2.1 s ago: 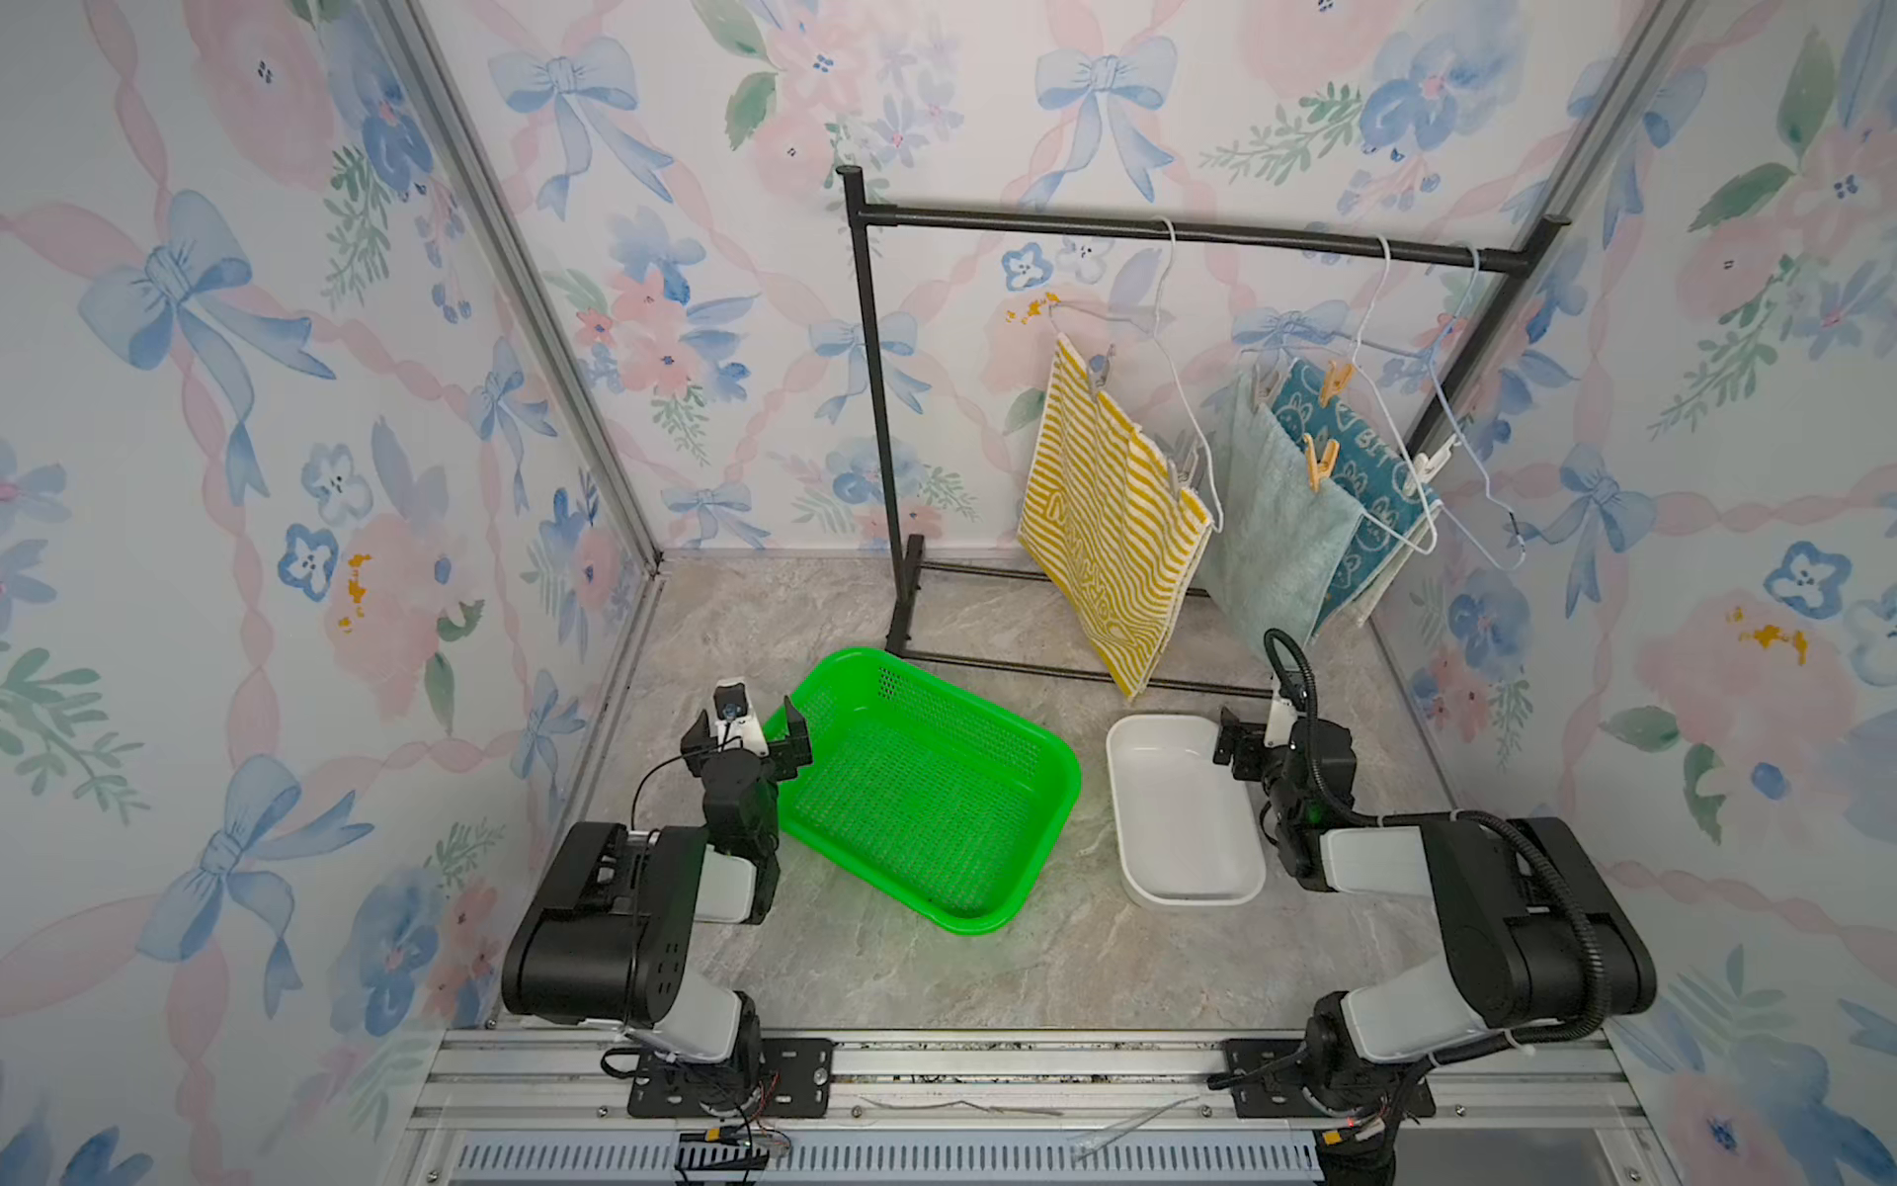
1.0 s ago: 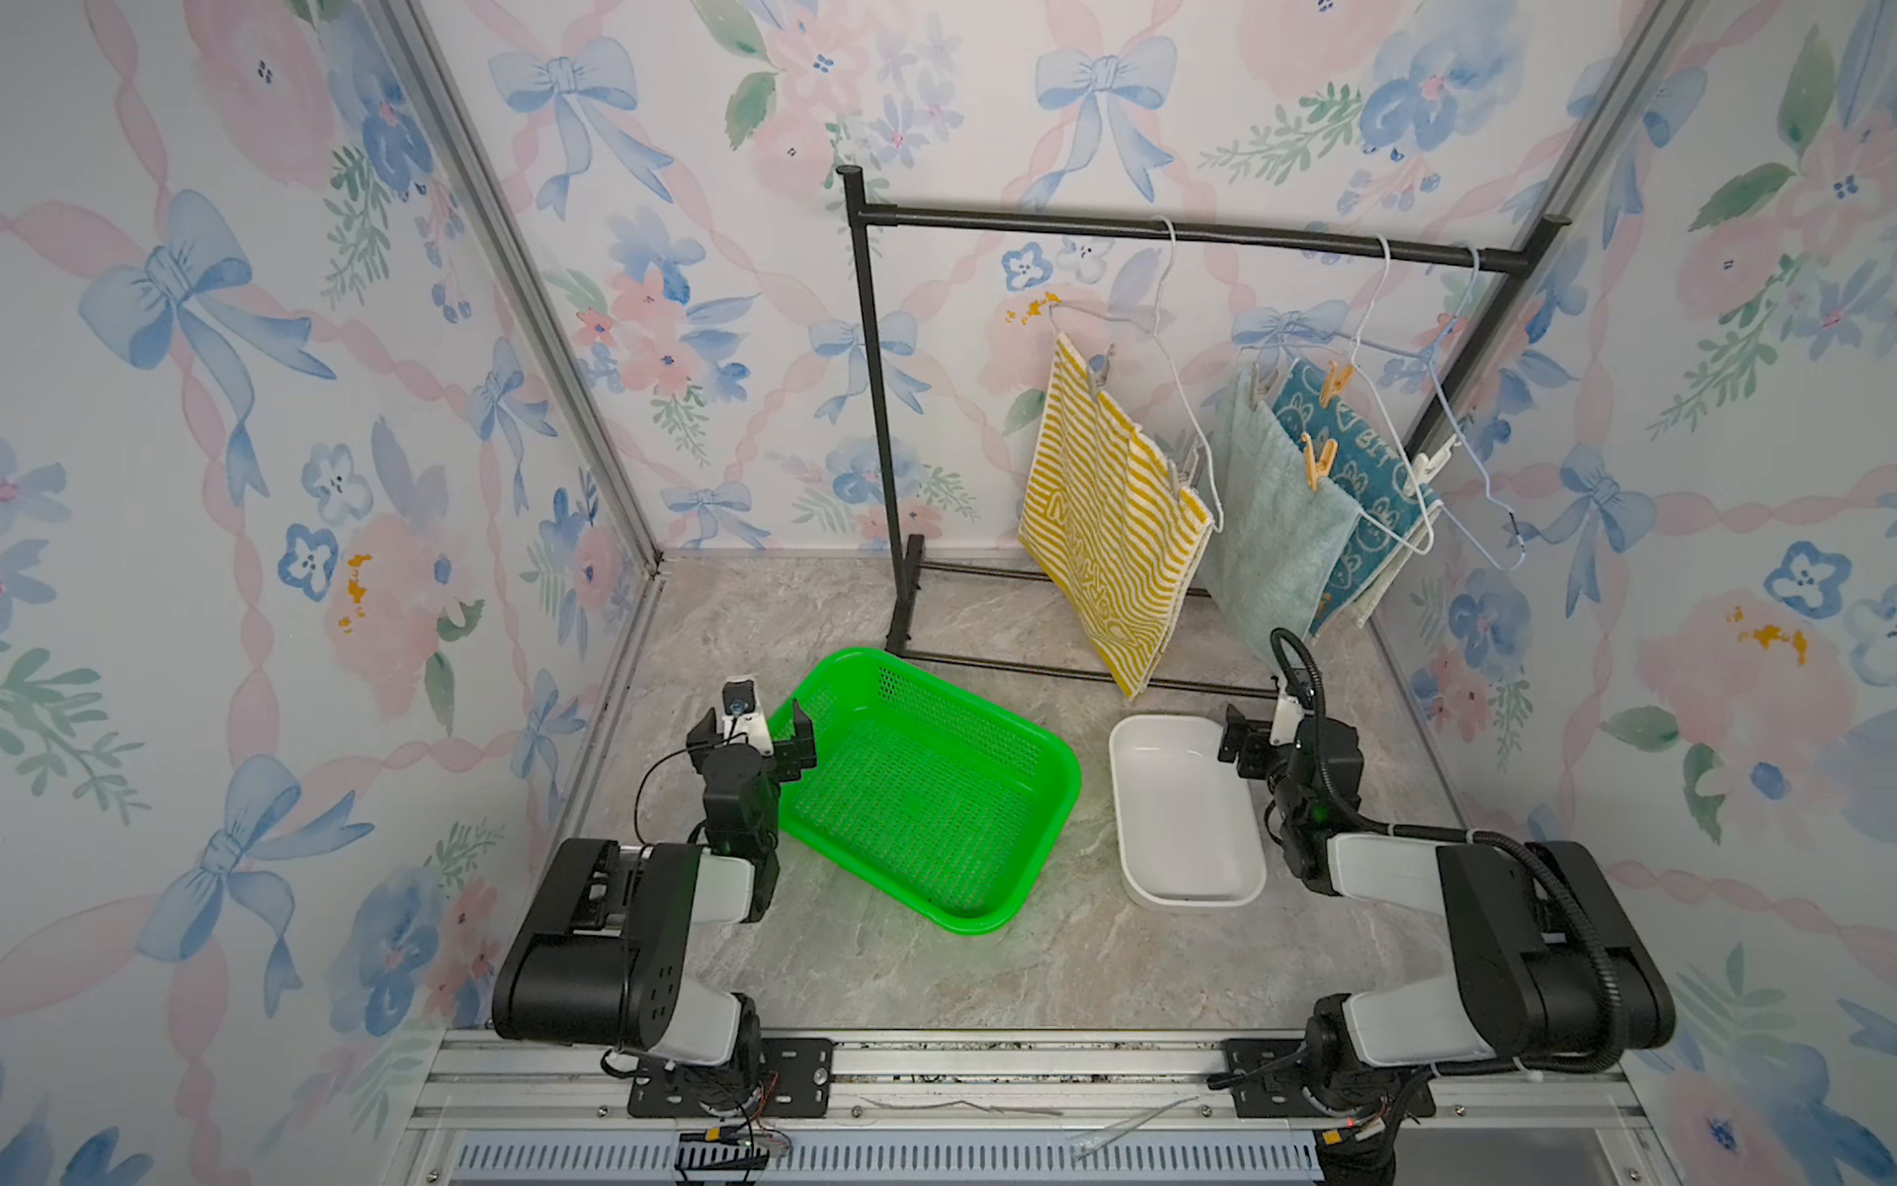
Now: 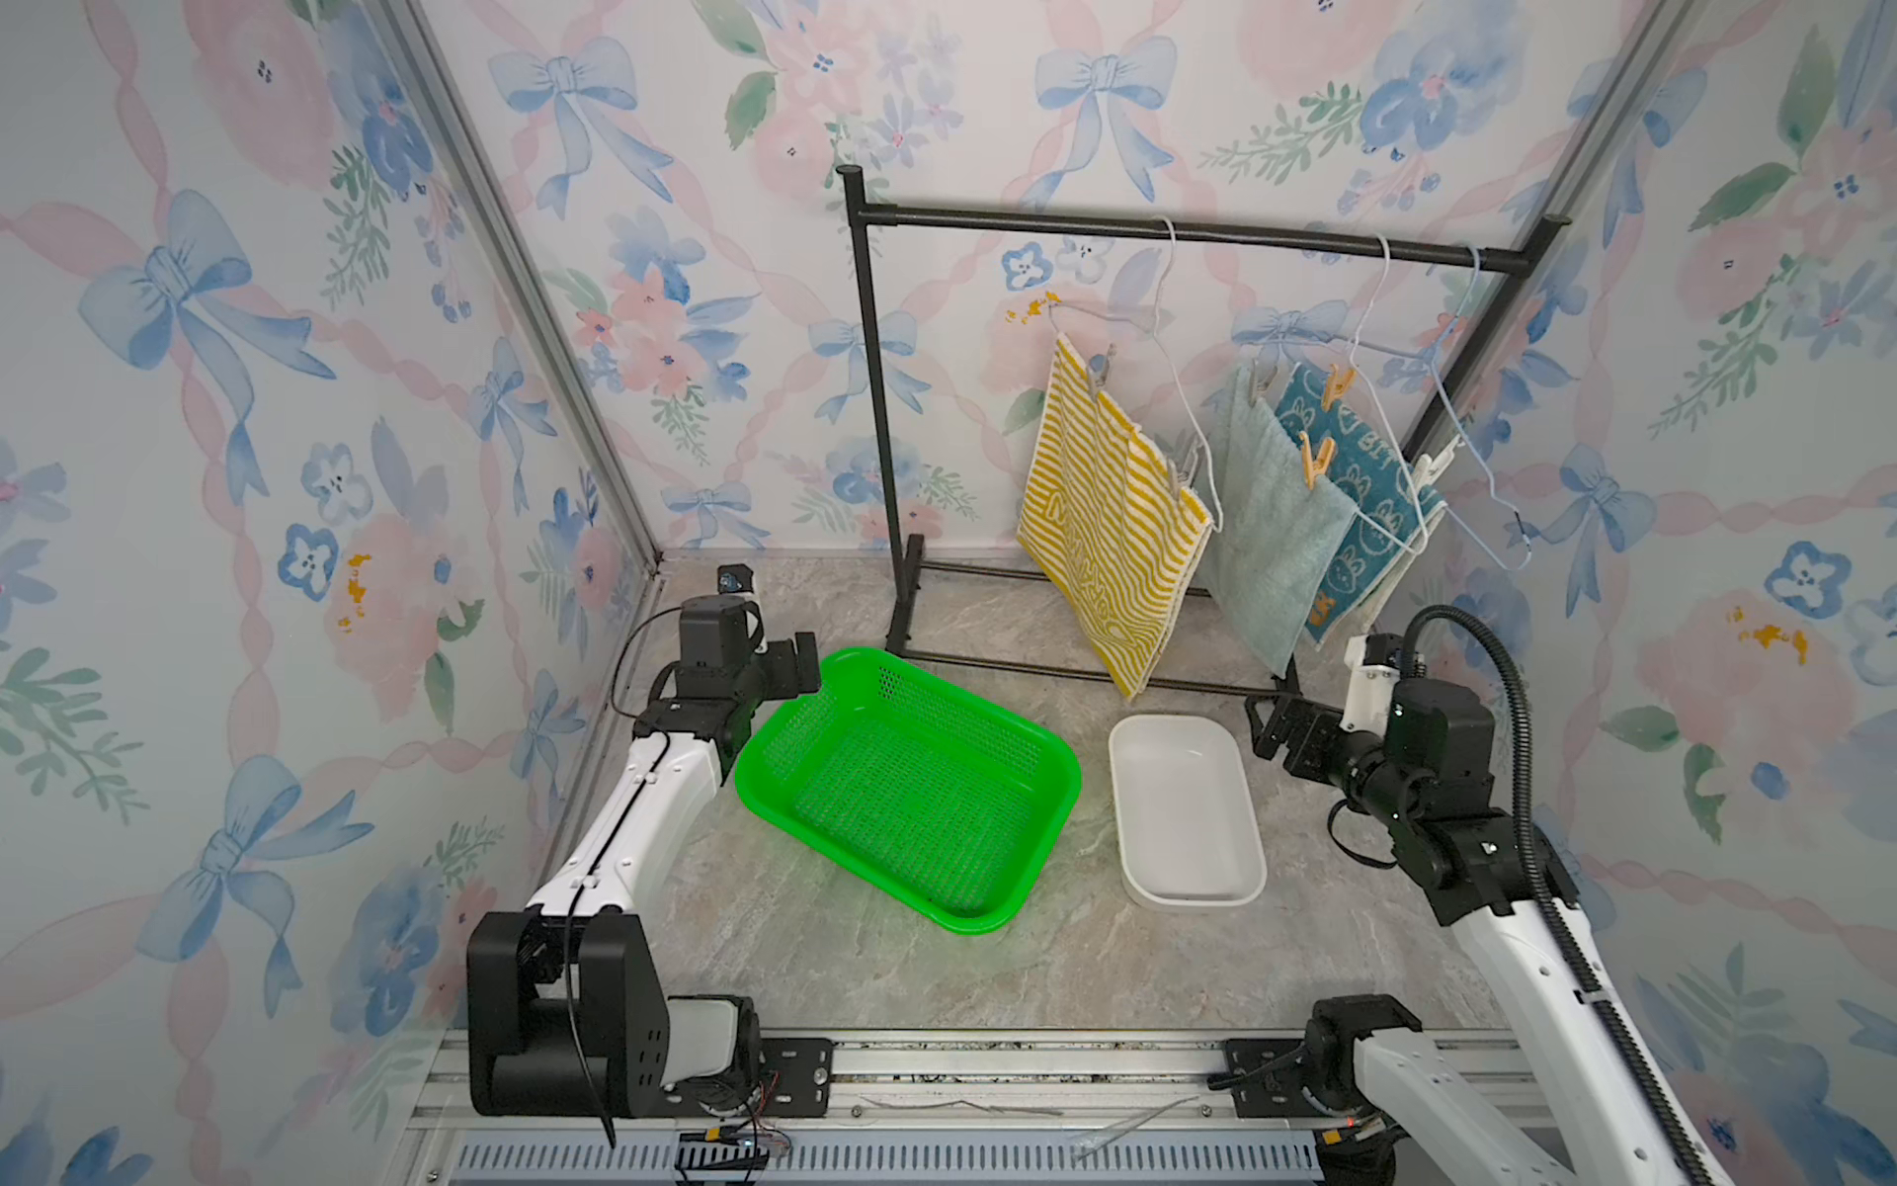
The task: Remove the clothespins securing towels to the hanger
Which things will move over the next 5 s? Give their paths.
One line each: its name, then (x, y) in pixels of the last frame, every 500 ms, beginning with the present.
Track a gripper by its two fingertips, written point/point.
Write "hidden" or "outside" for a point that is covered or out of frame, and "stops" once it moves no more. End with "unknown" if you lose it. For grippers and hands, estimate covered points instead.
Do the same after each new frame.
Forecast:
green plastic basket: (910, 789) (912, 790) (921, 795) (944, 809) (951, 819) stops
white tray: (1186, 809) (1186, 809) (1186, 809) (1189, 809) (1209, 810) (1234, 815) stops
robot's left gripper: (733, 650)/(809, 644) (777, 674)/(841, 666) (792, 724)/(854, 709) (817, 767)/(878, 748) (807, 788)/(870, 764) (765, 737)/(835, 715) (794, 678)/(865, 672) (823, 642)/(896, 663) (810, 672)/(884, 709) stops
robot's right gripper: (1250, 700)/(1322, 720) (1184, 757)/(1251, 767) (1165, 784)/(1234, 792) (1163, 795)/(1228, 804) (1185, 795)/(1249, 809) (1225, 791)/(1291, 809) (1202, 759)/(1273, 767) (1212, 647)/(1294, 650) (1212, 539)/(1289, 535) (1196, 470)/(1237, 471) (1189, 471)/(1198, 471)

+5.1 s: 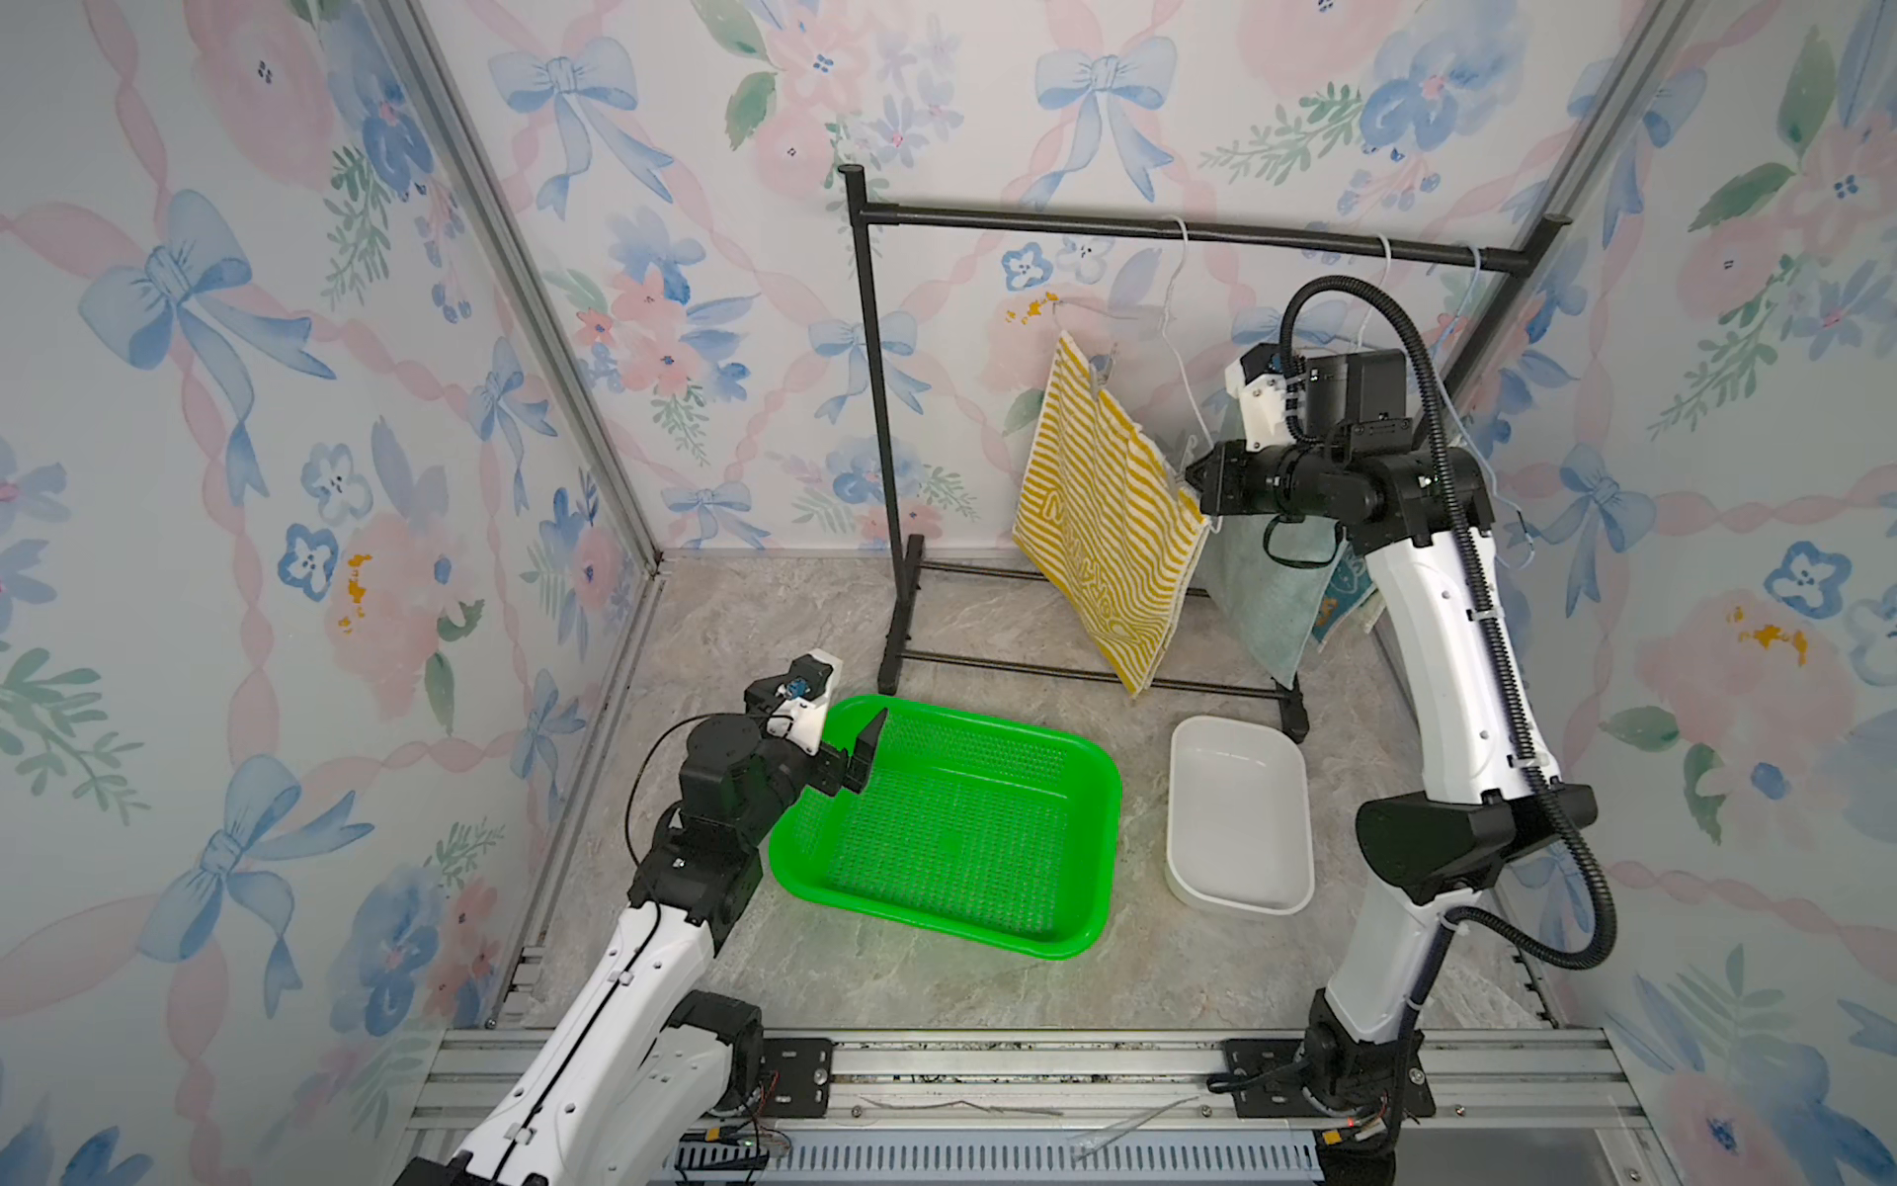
yellow striped towel: (1109, 519) (1130, 510) (1147, 474) (1096, 533) (1044, 591) (993, 649) (986, 743) (977, 789) (973, 802) stops
white wire hanger: (1147, 377) (1168, 360) (1192, 317) (1144, 375) (1097, 432) (1049, 489) (993, 599) (966, 678) (959, 705) stops
grey clothespin: (1180, 468) (1197, 460) (1209, 427) (1190, 489) (1170, 551) (1150, 614) (1094, 696) (1063, 752) (1053, 774) stops
grey clothespin: (1100, 371) (1129, 356) (1147, 308) (1086, 364) (1025, 419) (963, 474) (926, 594) (909, 672) (907, 704) (904, 713) (901, 719)
robot's left gripper: (808, 674)/(883, 712) (805, 676)/(881, 714) (801, 675)/(877, 712) (796, 673)/(874, 709) (766, 665)/(850, 695) (698, 668)/(795, 680) (680, 671)/(777, 677) (680, 671)/(776, 677) (731, 663)/(811, 688) (790, 628)/(856, 693) (869, 641)/(896, 707)
robot's right gripper: (1192, 472)/(1194, 472) (1197, 469)/(1199, 469) (1212, 438)/(1214, 438) (1235, 494)/(1237, 493) (1218, 564)/(1220, 562) (1154, 635)/(1155, 634) (1090, 723)/(1091, 721) (1063, 771)/(1064, 769) (1053, 796)/(1054, 795) stops

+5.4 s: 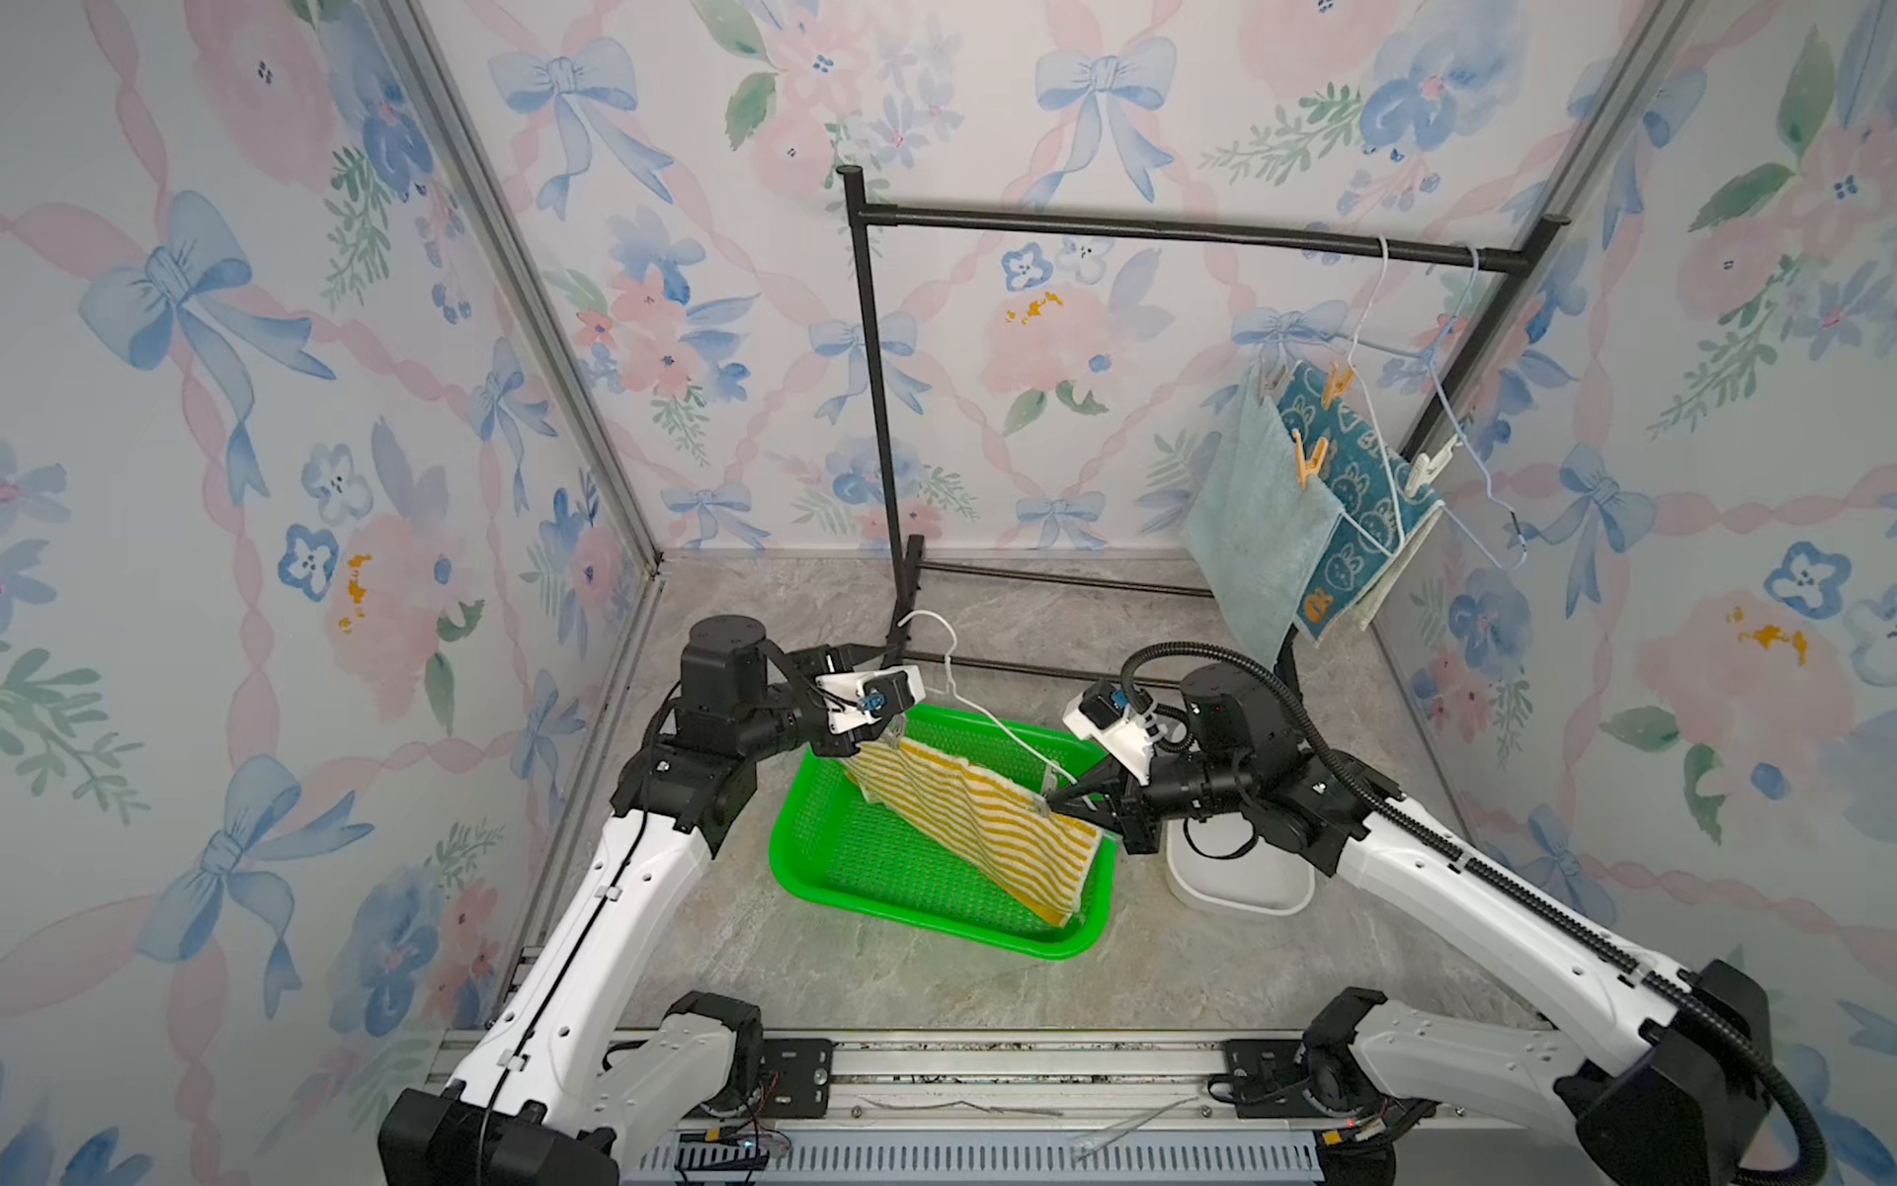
white wire hanger: (954, 720) (952, 720) (950, 729) (948, 747) (950, 768) stops
grey clothespin: (898, 723) (896, 725) hidden hidden (899, 798) (905, 812) (907, 815) (907, 815) (907, 815) (907, 815) hidden
robot's left gripper: (893, 650)/(906, 695) (911, 671)/(914, 689) (913, 689)/(914, 692) (906, 716)/(907, 718) (920, 748)/(920, 751) stops
robot's right gripper: (1050, 804)/(1051, 803) (1048, 804)/(1048, 803) (1046, 804)/(1050, 789) (1081, 805)/(1099, 764) (1096, 853)/(1115, 793) (1083, 891)/(1086, 814) (1075, 870)/(1072, 796) (1058, 855)/(1055, 797) (1063, 834)/(1062, 807) (1064, 826)/(1064, 810) (1075, 788)/(1079, 774)

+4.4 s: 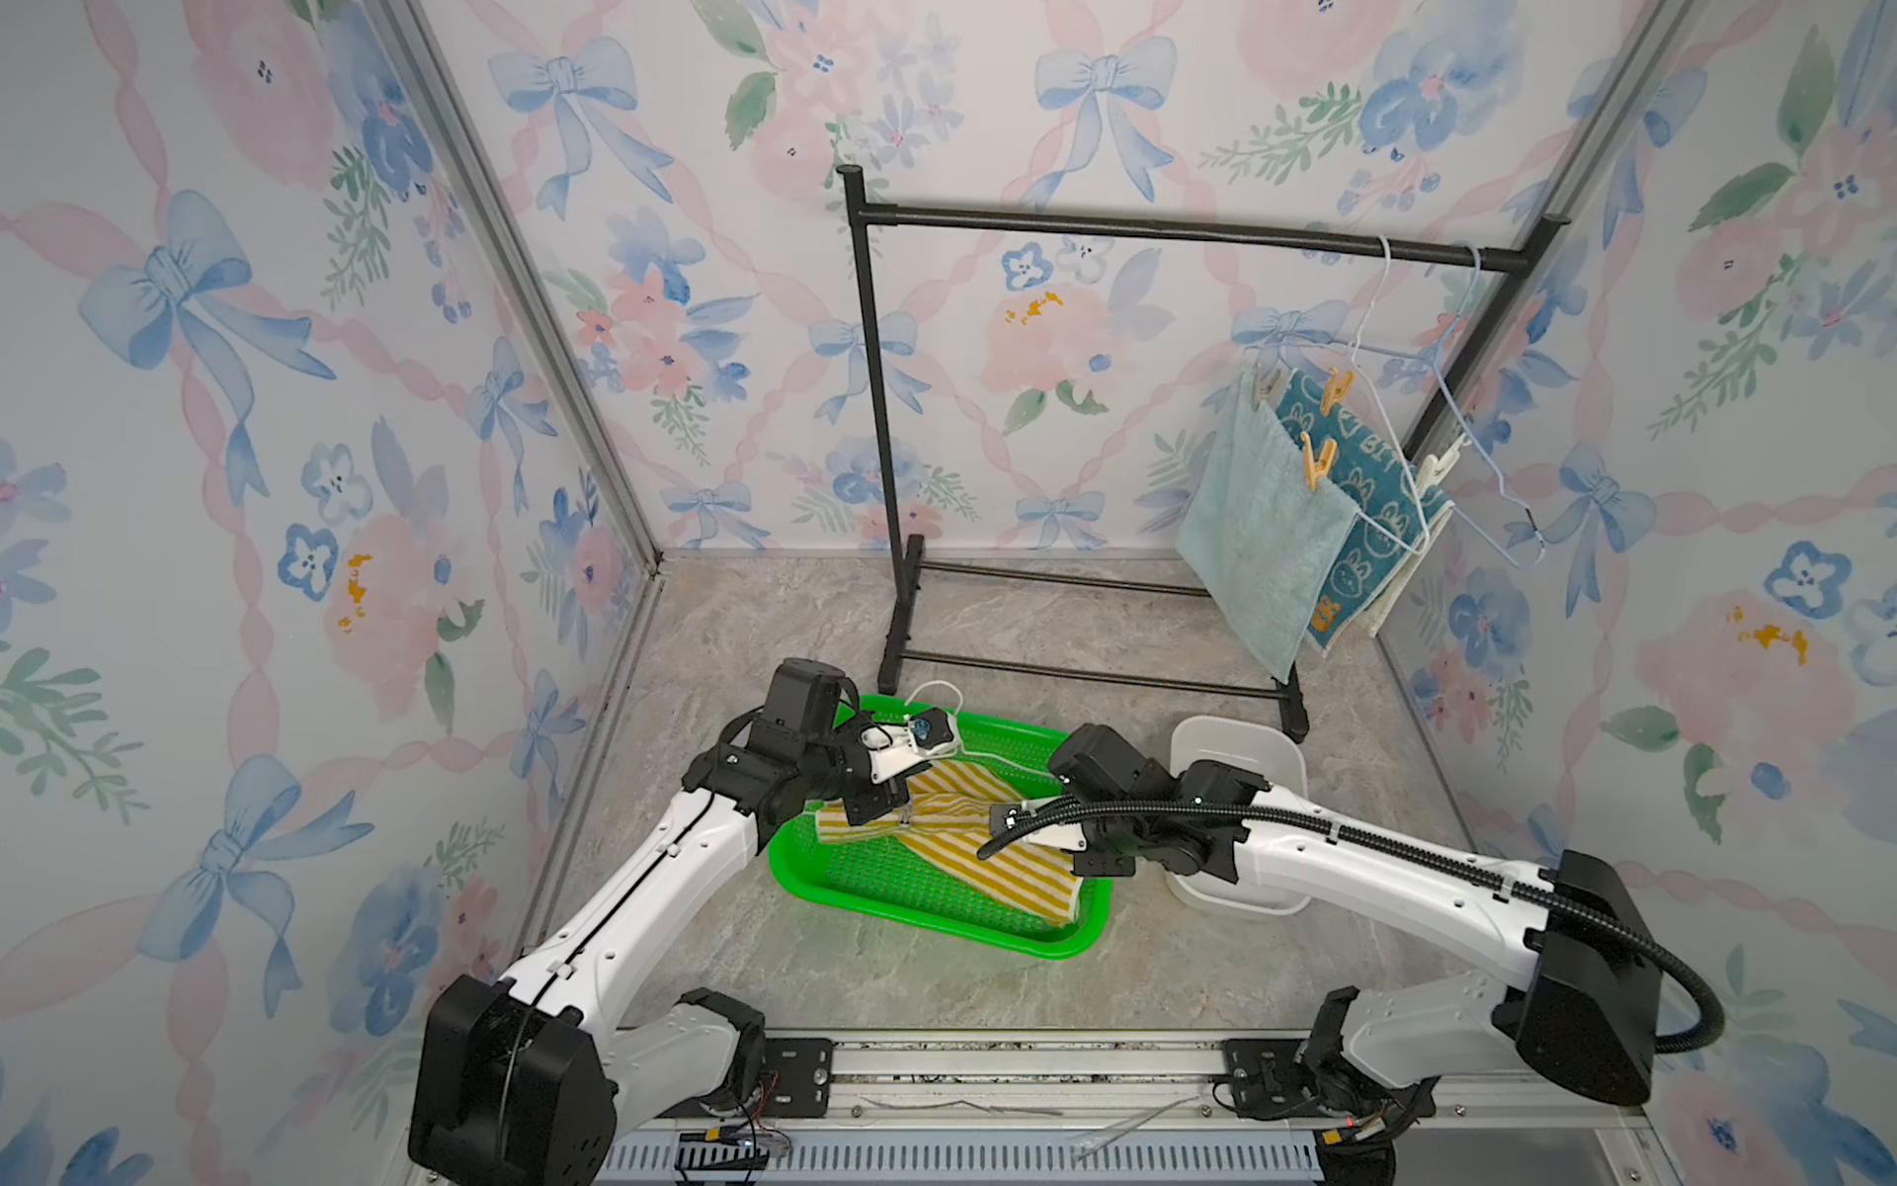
yellow striped towel: (969, 833) (979, 832) (991, 831) (999, 830) stops
grey clothespin: (1061, 812) hidden hidden hidden hidden (1197, 809) stops
robot's left gripper: (926, 765)/(927, 767) (921, 758)/(922, 761) (912, 730)/(912, 733) stops
robot's right gripper: (1063, 828)/(1063, 812) (1066, 797)/(1069, 783) (1151, 740)/(1161, 729) (1227, 765)/(1237, 763) (1209, 782)/(1218, 785) (1196, 777)/(1222, 786) (1203, 753)/(1241, 762) (1166, 731)/(1211, 714) (1071, 788)/(1103, 719) (999, 772)/(1021, 691) (951, 755)/(959, 707)

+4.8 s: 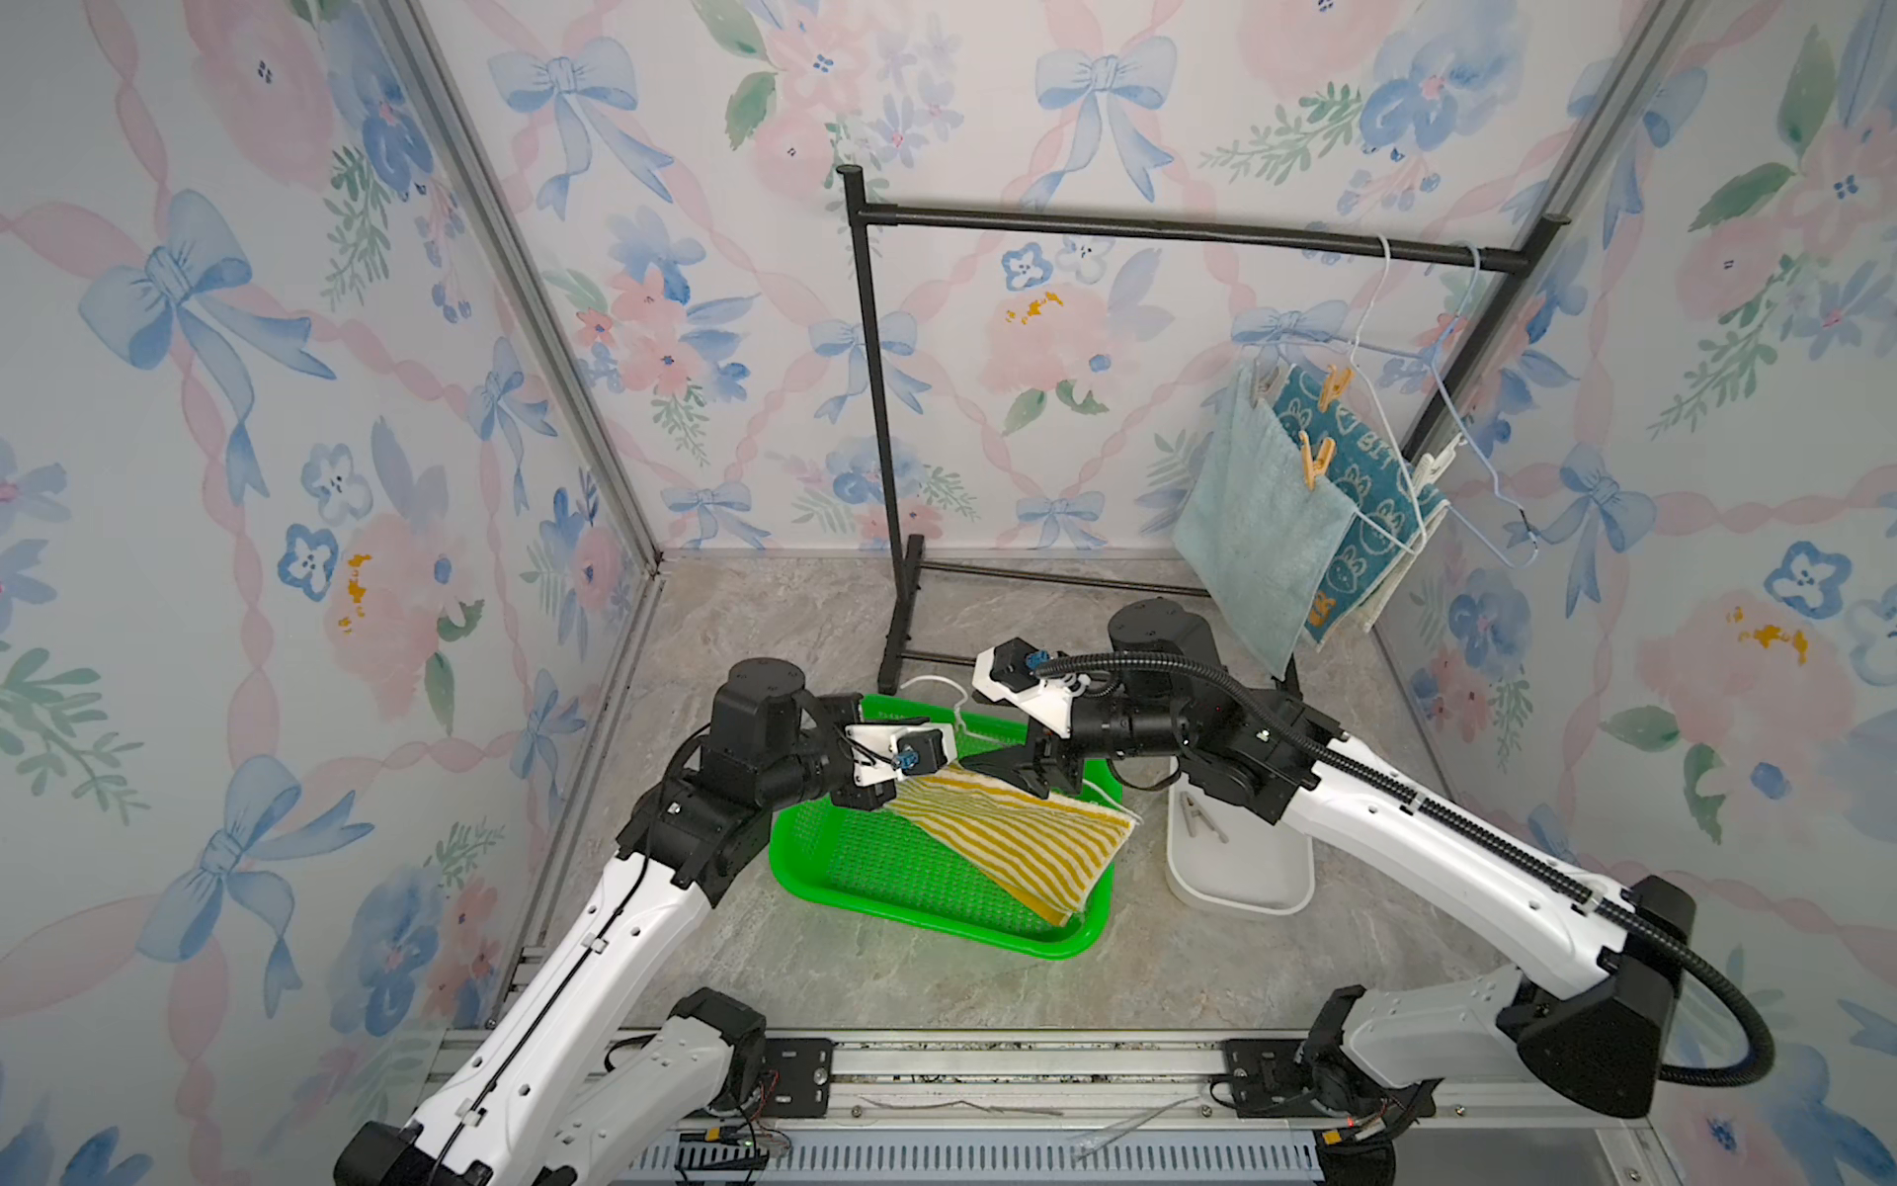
white wire hanger: (975, 753) (975, 754) (975, 755) (981, 759) (994, 764) (990, 777) (985, 790) (983, 811) (981, 830) stops
grey clothespin: hidden hidden hidden hidden (940, 723) (938, 725) (932, 726) (928, 738) (925, 753) stops
robot's left gripper: (925, 723)/(925, 726) (925, 726)/(926, 729) (925, 726)/(926, 729) (911, 689)/(927, 747) (839, 618)/(875, 686) (865, 615)/(884, 677) (903, 662)/(909, 721) (921, 685)/(923, 745) (926, 704)/(929, 766) (927, 736)/(930, 790) (928, 747)/(929, 779)
robot's right gripper: (962, 762)/(974, 700) (946, 745)/(949, 719) (949, 732)/(949, 729) (956, 731)/(956, 727) (984, 737)/(984, 734) (986, 773)/(987, 769) (982, 795)/(981, 792) (981, 817)/(980, 814) stops

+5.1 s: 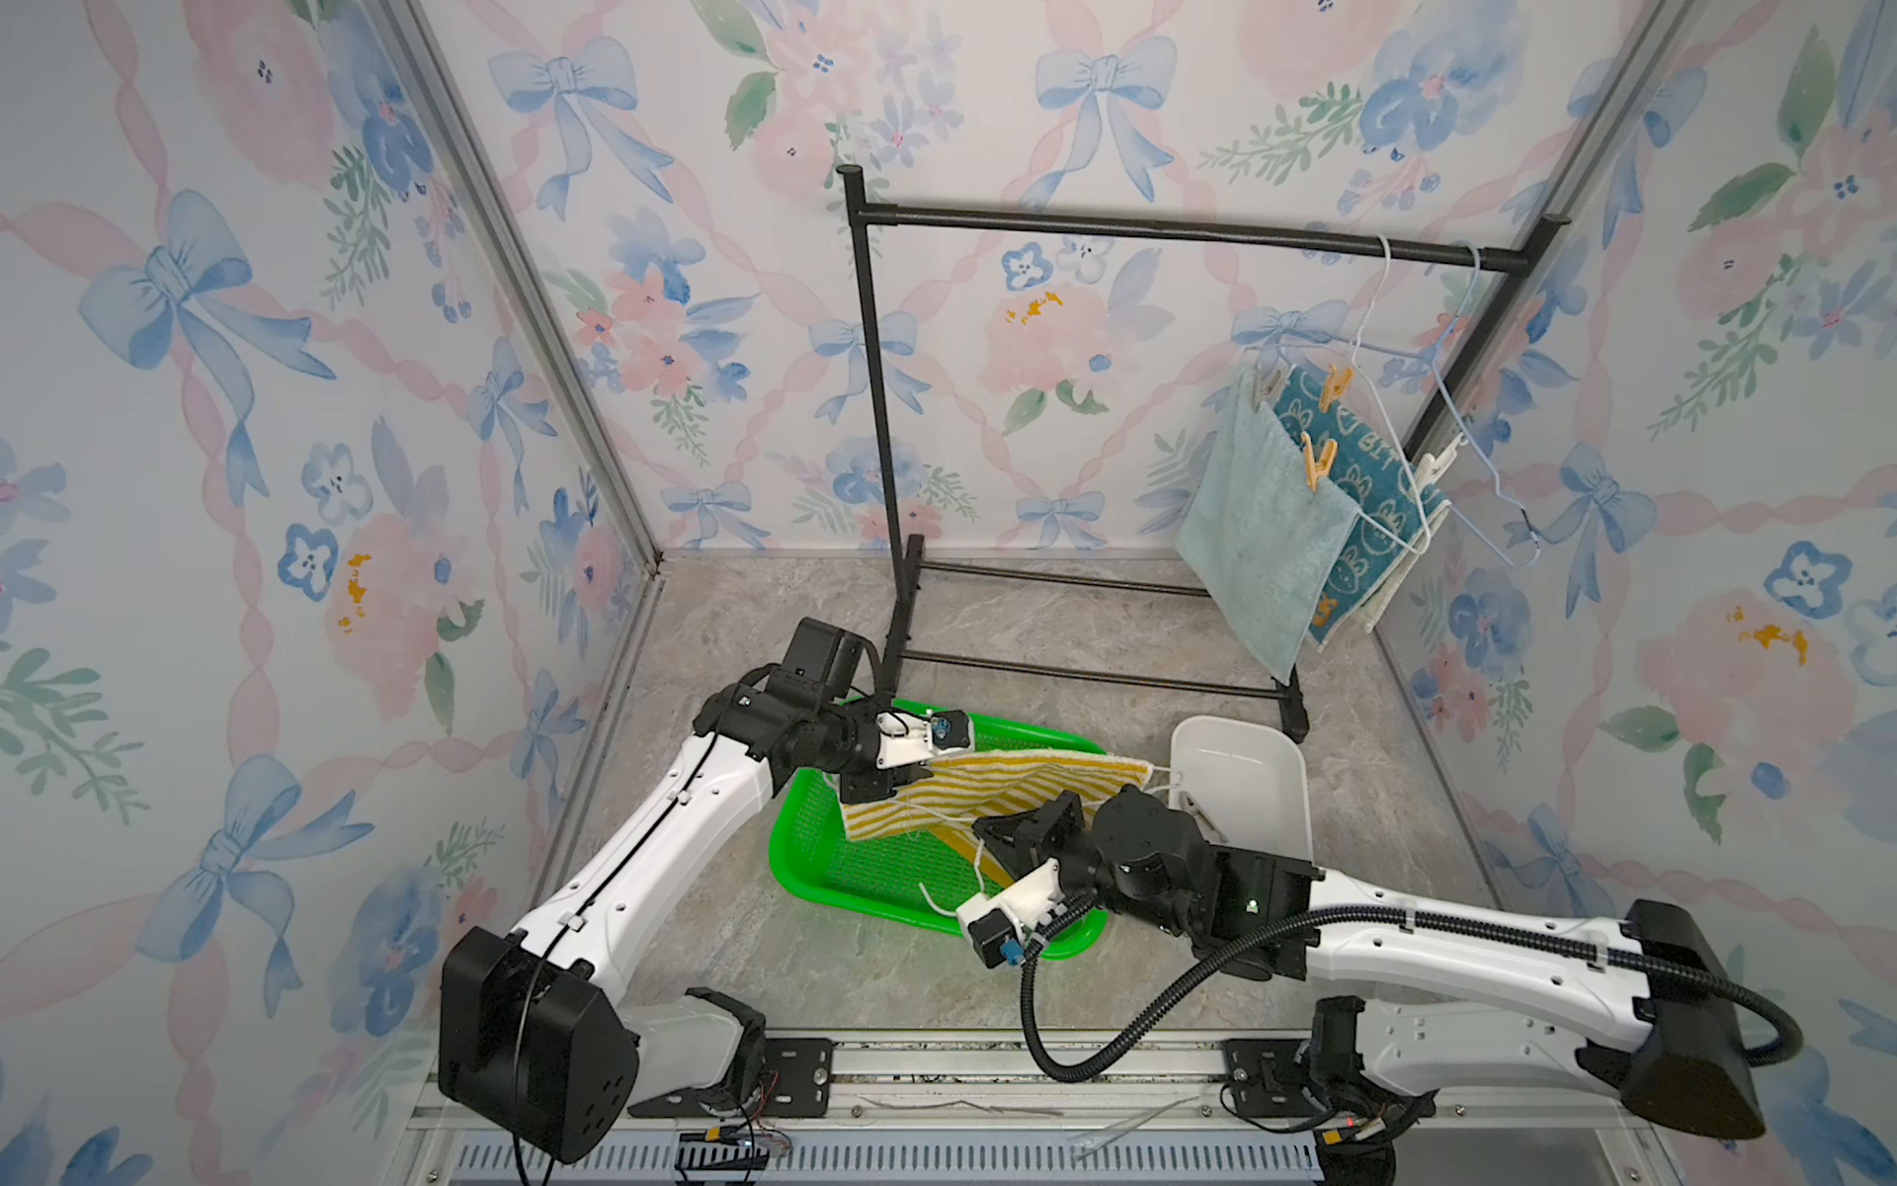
grey clothespin: (925, 765) (922, 765) (910, 741) (907, 684) (919, 680) (934, 699) (944, 710) (955, 719) (966, 726) stops
robot's left gripper: (928, 749)/(929, 776) (926, 755)/(927, 766) (926, 724)/(927, 736) (913, 673)/(919, 682) (906, 669)/(913, 673) (921, 692)/(928, 694) (927, 696)/(940, 699) (941, 706)/(952, 709) (951, 714)/(960, 717) (954, 715)/(964, 718) (930, 697)/(968, 717)
robot's right gripper: (976, 829)/(976, 826) (976, 827)/(976, 824) (965, 828)/(964, 826) (949, 830)/(948, 821) (969, 859)/(963, 820) (1006, 851)/(1012, 776) (1028, 788)/(1066, 707) (985, 766)/(1012, 693) (962, 746)/(979, 697) (959, 736)/(965, 719) (973, 728)/(978, 716)

